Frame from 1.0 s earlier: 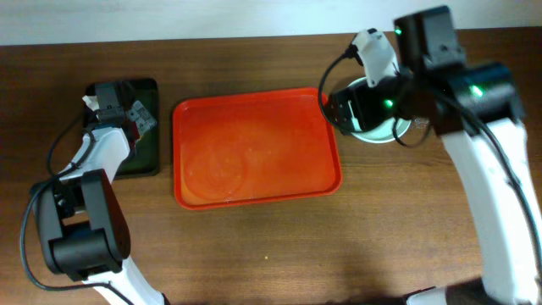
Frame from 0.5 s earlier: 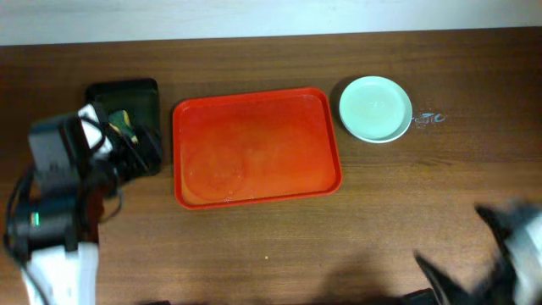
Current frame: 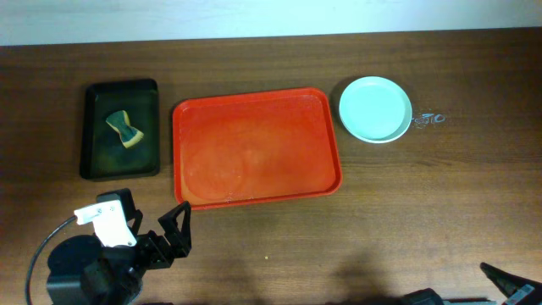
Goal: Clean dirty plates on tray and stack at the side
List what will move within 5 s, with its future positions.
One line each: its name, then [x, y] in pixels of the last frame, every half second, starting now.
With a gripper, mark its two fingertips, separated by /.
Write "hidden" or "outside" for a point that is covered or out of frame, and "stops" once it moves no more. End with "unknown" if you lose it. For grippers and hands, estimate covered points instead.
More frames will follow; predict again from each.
robot's left gripper: [142, 211]/[187, 204] [142, 212]/[187, 206] [143, 215]/[188, 208] [143, 215]/[188, 208] [143, 215]/[188, 208] [145, 220]/[189, 212] [136, 221]/[184, 214] [149, 191]/[199, 203] [157, 189]/[202, 197] [139, 193]/[186, 193] [139, 193]/[186, 193]
robot's right gripper: [405, 294]/[464, 249] [405, 300]/[463, 257] [360, 202]/[410, 175] [372, 182]/[417, 178] [387, 180]/[434, 181] stops

